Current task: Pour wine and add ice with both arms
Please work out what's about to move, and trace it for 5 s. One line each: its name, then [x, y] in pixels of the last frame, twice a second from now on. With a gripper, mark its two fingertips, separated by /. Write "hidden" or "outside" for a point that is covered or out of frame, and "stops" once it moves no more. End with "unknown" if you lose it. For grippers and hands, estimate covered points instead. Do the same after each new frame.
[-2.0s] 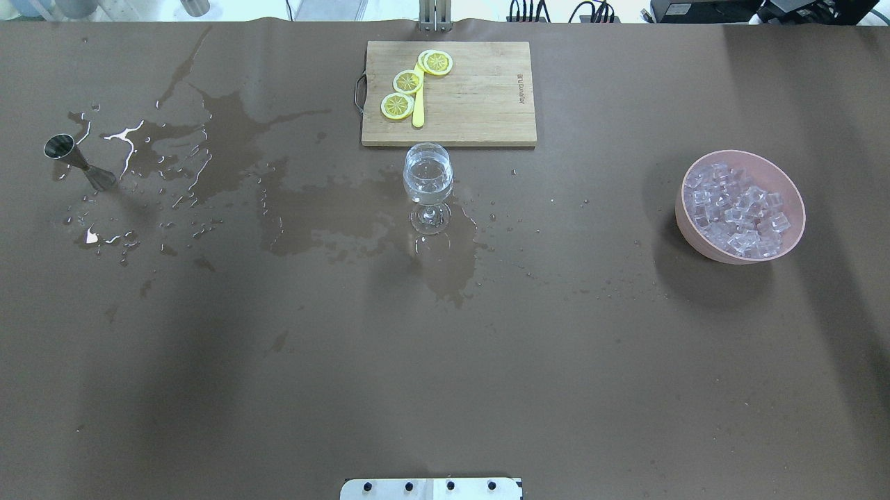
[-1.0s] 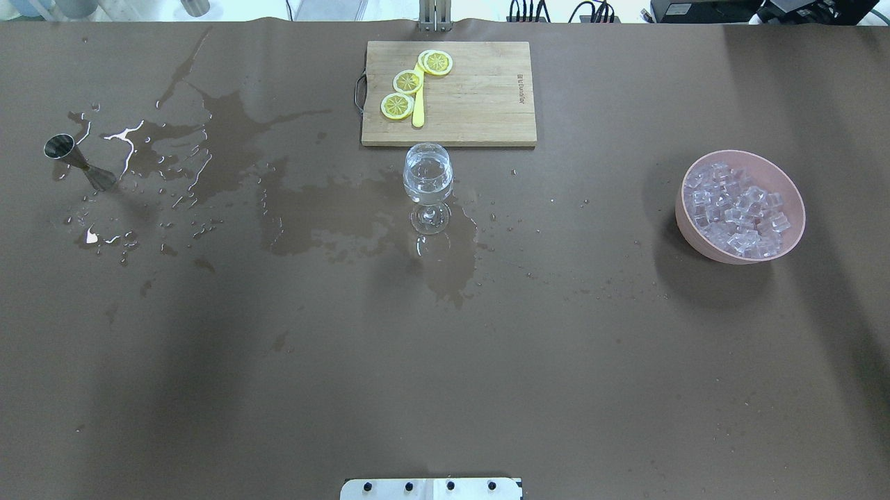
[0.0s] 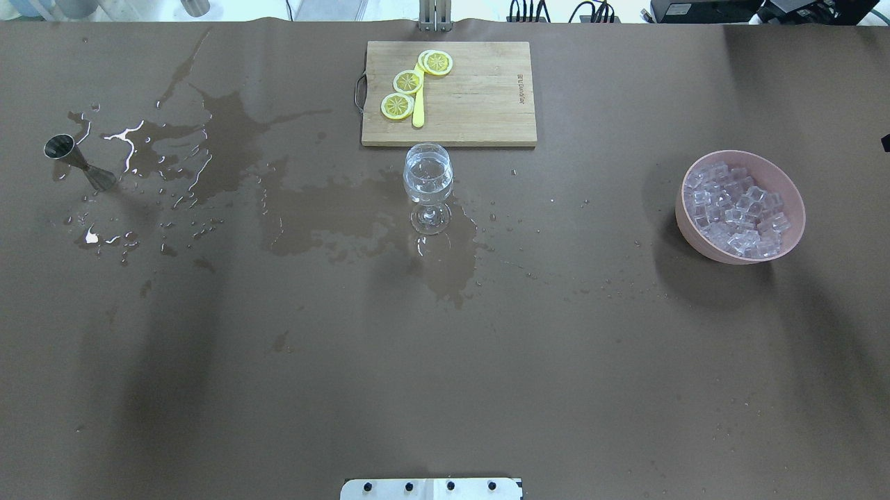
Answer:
robot's left gripper: outside outside outside/[35, 177] [10, 164]/[60, 170] [34, 167]/[83, 172] [36, 171]/[85, 177] [53, 163]/[101, 170] stops
robot's right gripper: [884, 147]/outside [786, 132]/[845, 130] [737, 156]/[795, 155] [733, 191]/[790, 189] [729, 206]/[782, 203] [725, 208]/[776, 205] [721, 202]/[770, 200] [721, 201]/[771, 203] [721, 207]/[768, 209] [711, 218]/[753, 221] [718, 223]/[747, 225]

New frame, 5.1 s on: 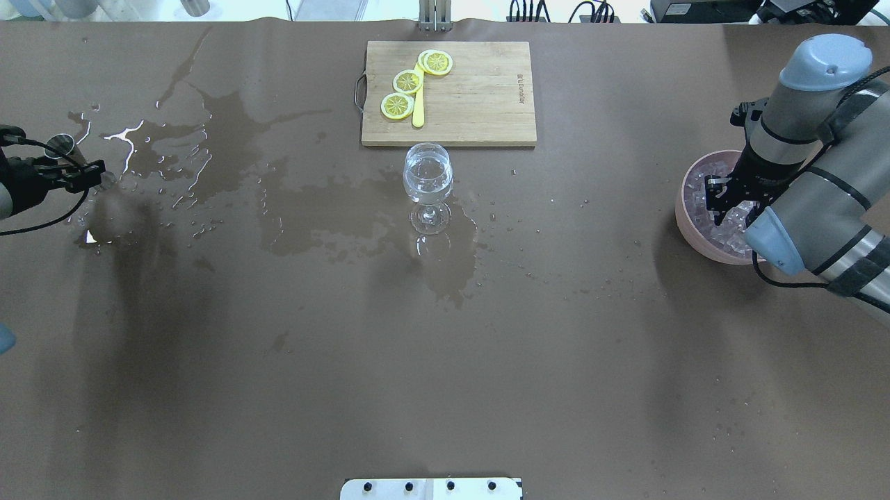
robot's left gripper: [58, 159]/[104, 166] [60, 159]/[101, 165] [60, 160]/[98, 165] [66, 157]/[100, 163] [75, 152]/[105, 157] [77, 154]/[105, 159] [81, 162]/[107, 166] [86, 162]/[106, 166] stops
robot's right gripper: [718, 223]/[747, 225] [719, 224]/[748, 226] [721, 221]/[751, 224] [720, 222]/[747, 224] [727, 216]/[744, 217] [732, 209]/[749, 210] [736, 195]/[753, 197] [729, 188]/[746, 191] [730, 183]/[747, 186] [741, 186]/[758, 189] [745, 187]/[762, 190]

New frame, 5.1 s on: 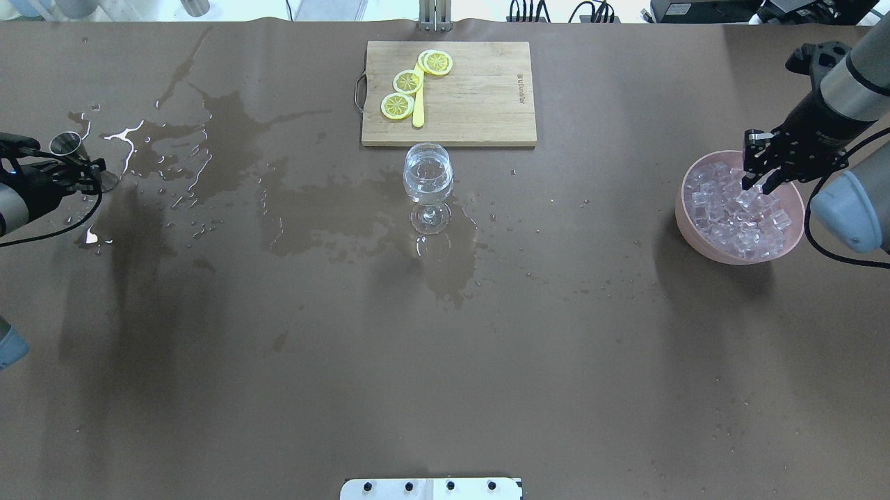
steel jigger: [86, 161] [87, 159] [87, 157] [88, 154] [99, 145] [134, 118] [166, 100] [193, 91] [224, 82] [282, 83] [322, 87]
robot's left gripper: [93, 162]/[105, 164] [94, 161]/[105, 163] [94, 160]/[105, 162] [96, 158]/[106, 160] [105, 149]/[116, 151] [147, 118]/[157, 121] [180, 94]/[190, 97] [202, 82]/[212, 84] [231, 82]/[241, 87] [287, 85]/[298, 92] [328, 90]/[339, 98]
robot's right gripper: [745, 187]/[762, 190] [744, 187]/[762, 190] [745, 186]/[763, 190] [747, 182]/[765, 185] [750, 178]/[768, 181] [751, 177]/[769, 181] [757, 173]/[775, 177] [762, 169]/[780, 173] [767, 166]/[785, 170] [772, 165]/[791, 169] [775, 163]/[793, 168]

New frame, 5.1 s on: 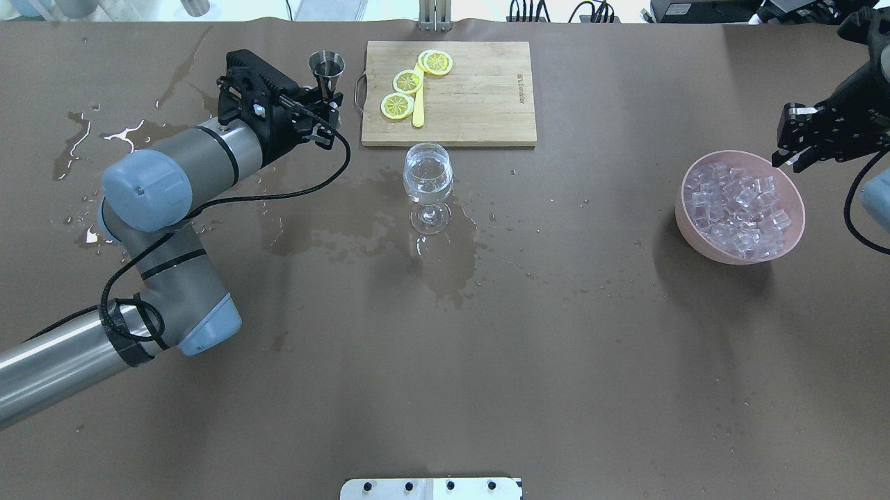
steel jigger: [327, 87] [350, 85] [361, 100] [370, 118] [374, 123] [374, 123] [374, 122] [374, 118] [375, 120] stops
robot's left gripper: [331, 89]/[342, 97] [353, 86]/[364, 94] [361, 96]/[372, 105] [371, 116]/[381, 126] [373, 118]/[383, 129] [375, 118]/[384, 130] [375, 113]/[383, 125] [374, 106]/[381, 119] [378, 108]/[384, 121] stops
robot's right gripper: [775, 163]/[793, 167] [773, 162]/[792, 166] [771, 163]/[789, 167] [770, 163]/[788, 167] [767, 164]/[785, 168] [756, 187]/[778, 190] [748, 207]/[773, 209] [732, 200]/[756, 200] [720, 197]/[744, 196] [719, 197]/[745, 196] [714, 202]/[741, 202]

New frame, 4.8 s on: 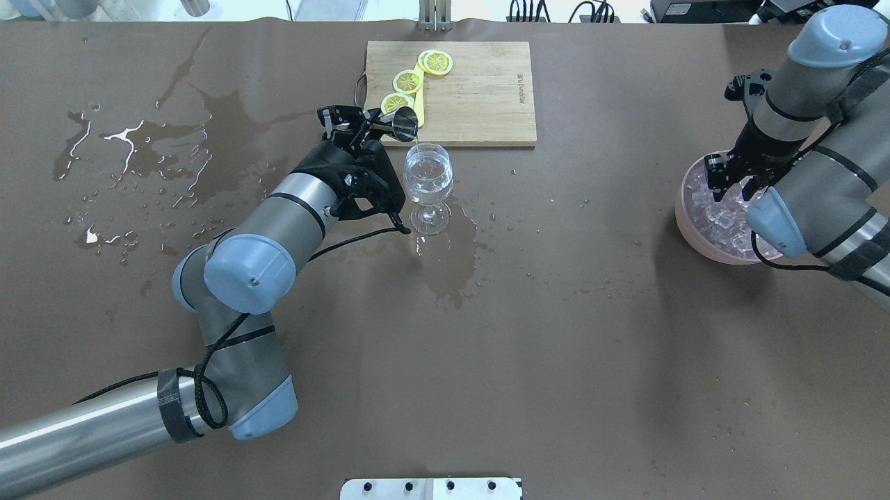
robot's left gripper: [378, 110]/[383, 123] [380, 115]/[385, 128] [386, 113]/[390, 126] [384, 110]/[388, 123] [379, 104]/[382, 117] [376, 99]/[378, 112] [375, 96]/[377, 109] [372, 91]/[373, 104] [372, 95]/[373, 108] [380, 104]/[380, 116] [389, 99]/[389, 112]
robot's right gripper: [717, 198]/[744, 197] [712, 213]/[739, 213] [719, 225]/[747, 226] [720, 229]/[740, 230] [726, 226]/[749, 226] [732, 223]/[748, 223] [733, 220]/[750, 221] [735, 218]/[754, 219] [737, 220]/[756, 221] [738, 218]/[754, 219] [737, 204]/[754, 205]

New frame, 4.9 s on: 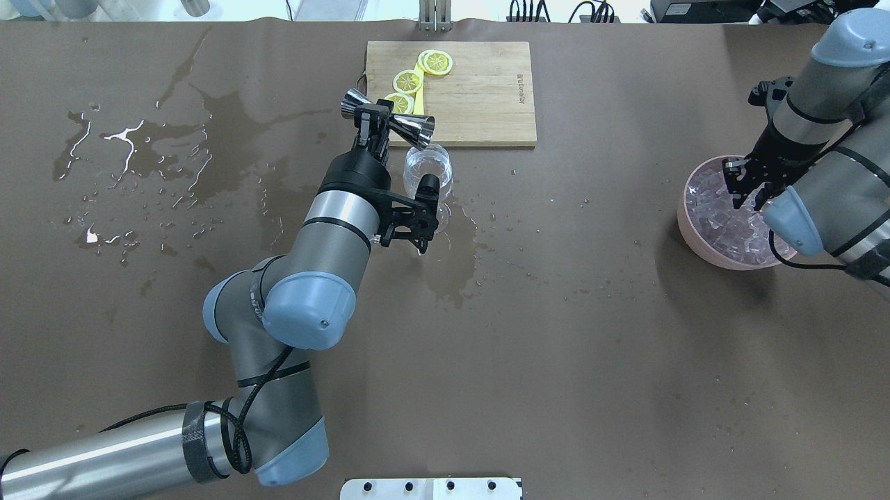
steel jigger: [389, 119] [397, 108] [343, 98] [280, 88] [200, 79] [122, 94] [86, 121] [73, 136] [68, 143] [67, 158] [69, 157]
clear ice cube: [747, 210] [744, 191] [744, 167] [744, 143] [627, 118] hidden hidden hidden hidden hidden hidden
robot's left gripper: [388, 101]/[388, 114] [393, 88]/[397, 102] [358, 77]/[365, 91] [283, 76]/[293, 88] [197, 75]/[210, 84] [123, 98]/[136, 104] [91, 125]/[103, 130] [82, 136]/[94, 141] [78, 146]/[90, 150] [77, 159]/[87, 163] [79, 159]/[89, 163]
robot's right gripper: [737, 207]/[754, 208] [735, 189]/[751, 190] [736, 168]/[754, 170] [733, 143]/[753, 147] [626, 119]/[646, 122] [482, 113]/[501, 113] [436, 128]/[456, 128] [435, 141]/[453, 141] [422, 140]/[440, 139] [417, 139]/[444, 138] [406, 131]/[459, 130]

